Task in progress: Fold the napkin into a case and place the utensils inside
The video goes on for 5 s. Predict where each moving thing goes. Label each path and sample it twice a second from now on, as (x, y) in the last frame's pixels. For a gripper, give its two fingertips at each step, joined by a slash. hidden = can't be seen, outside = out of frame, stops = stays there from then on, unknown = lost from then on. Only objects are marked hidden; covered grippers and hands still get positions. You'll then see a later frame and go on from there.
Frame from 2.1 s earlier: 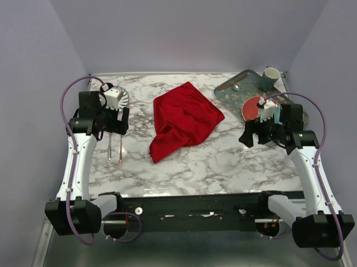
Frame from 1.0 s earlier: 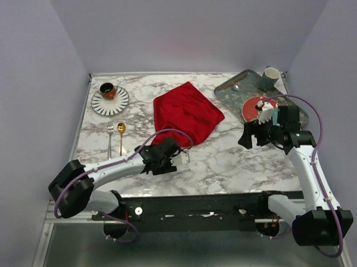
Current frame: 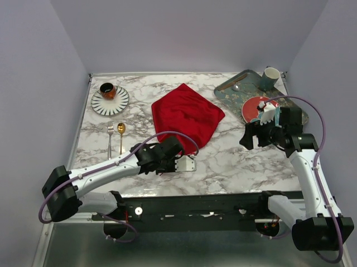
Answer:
robot's left gripper: (166, 165)/(166, 165) (164, 123)/(164, 123) (148, 111)/(154, 113) (143, 120)/(152, 126) (141, 123)/(144, 139) (149, 122)/(145, 134) (150, 120)/(148, 124) (149, 115)/(149, 115) (169, 135)/(169, 135) (148, 128)/(151, 143) (143, 119)/(147, 133)
robot's right gripper: (241, 141)/(256, 135) (240, 142)/(256, 136) (236, 141)/(250, 136) (220, 131)/(232, 126) (203, 134)/(213, 127) (201, 133)/(211, 126) (199, 134)/(209, 128) (205, 132)/(205, 132) (213, 135)/(215, 133) (212, 140)/(223, 130) (212, 140)/(222, 132)

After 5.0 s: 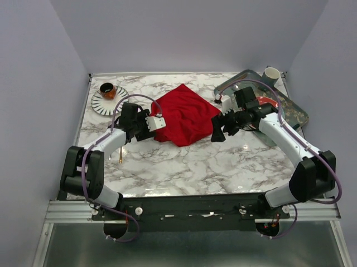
red cloth napkin: (184, 116) (184, 116) (184, 115) (184, 116) (183, 118) (182, 118) (182, 118) (181, 118) (181, 118) (181, 119) (181, 124)
robot's left gripper: (143, 119)/(147, 133) (147, 119)/(150, 127) (148, 118)/(148, 118) (161, 132)/(161, 132) (163, 131)/(163, 131) (161, 127)/(161, 127) (161, 125)/(161, 125) (149, 115)/(157, 131) (149, 120)/(153, 138) (162, 129)/(162, 131) (177, 126)/(177, 126)
robot's right gripper: (212, 140)/(222, 132) (211, 140)/(222, 132) (213, 139)/(224, 131) (217, 139)/(228, 130) (197, 142)/(204, 129) (173, 132)/(179, 118) (166, 128)/(167, 124) (165, 128)/(165, 128) (166, 133)/(166, 133) (166, 135)/(166, 135) (178, 127)/(177, 122)

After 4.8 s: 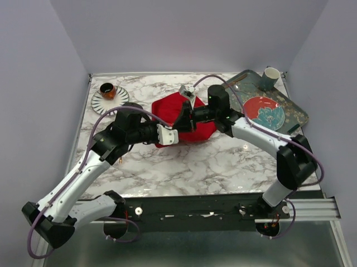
red cloth napkin: (182, 119) (180, 131) (172, 139) (171, 140) (171, 140) (171, 140) (171, 140) (175, 127) (184, 109) (184, 123) (180, 145)
robot's left gripper: (170, 128)/(170, 128) (169, 94)/(169, 94) (140, 106)/(140, 106) (138, 114)/(138, 114) (140, 114)/(140, 114) (140, 114)/(140, 114) (142, 114)/(142, 114) (139, 92)/(139, 92) (126, 85)/(126, 85) (114, 92)/(114, 92) (128, 83)/(128, 83)
robot's right gripper: (169, 130)/(169, 130) (190, 118)/(193, 107) (193, 145)/(198, 133) (180, 174)/(181, 163) (175, 173)/(176, 163) (175, 172)/(176, 167) (185, 157)/(185, 157) (214, 104)/(214, 104) (242, 75)/(242, 75) (267, 86)/(267, 86) (238, 93)/(238, 93)

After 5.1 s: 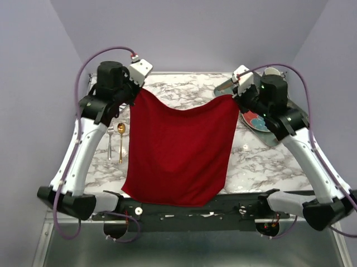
red cloth napkin: (180, 151) (178, 136) (185, 123) (201, 119) (200, 150) (189, 157) (186, 155) (185, 151) stops
robot's left gripper: (135, 89)/(135, 89) (143, 91)/(143, 91) (143, 86)/(143, 86) (138, 106)/(138, 106) (137, 100)/(137, 100) (148, 101)/(148, 101) (149, 95)/(149, 95) (145, 114)/(145, 114) (140, 134)/(140, 134) (142, 150)/(142, 150) (141, 154)/(141, 154)
robot's right gripper: (233, 96)/(233, 96) (222, 91)/(222, 91) (228, 81)/(228, 81) (252, 99)/(252, 99) (273, 97)/(273, 97) (232, 98)/(232, 98) (223, 93)/(223, 93) (224, 110)/(224, 110) (226, 129)/(226, 129) (226, 140)/(226, 140) (224, 148)/(224, 148)

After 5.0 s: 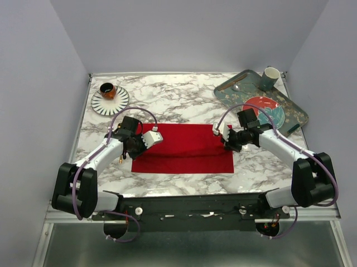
robot's left gripper: (141, 154)/(141, 154) (141, 156)/(141, 156) (141, 156)/(141, 156) (140, 156)/(141, 157) (140, 157)/(140, 157) (137, 157)/(137, 157) (138, 165)/(138, 165) (138, 161)/(138, 161) (137, 166)/(137, 166) stops
robot's right gripper: (224, 148)/(224, 148) (223, 155)/(224, 147) (225, 155)/(226, 151) (226, 154)/(226, 154) (225, 155)/(225, 155) (224, 155)/(224, 155) (224, 163)/(224, 163) (223, 159)/(223, 159) stops

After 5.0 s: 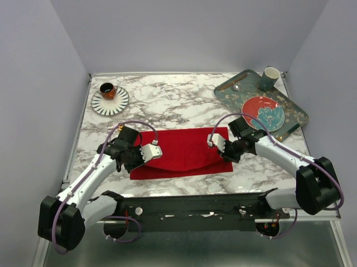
robot's left gripper: (138, 167)/(138, 167) (137, 172)/(137, 172) (140, 160)/(142, 166) (143, 156)/(144, 159) (149, 142)/(151, 147) (156, 92)/(171, 104) (164, 118)/(174, 118) (169, 126)/(176, 122) (162, 126)/(167, 120) (157, 126)/(162, 119) (157, 125)/(162, 120)
robot's right gripper: (224, 160)/(224, 160) (224, 162)/(224, 162) (220, 158)/(222, 148) (209, 147)/(213, 141) (217, 152)/(222, 146) (200, 95)/(212, 86) (191, 122)/(200, 124) (190, 126)/(197, 132) (201, 124)/(205, 133) (212, 125)/(215, 134) (218, 125)/(222, 134)

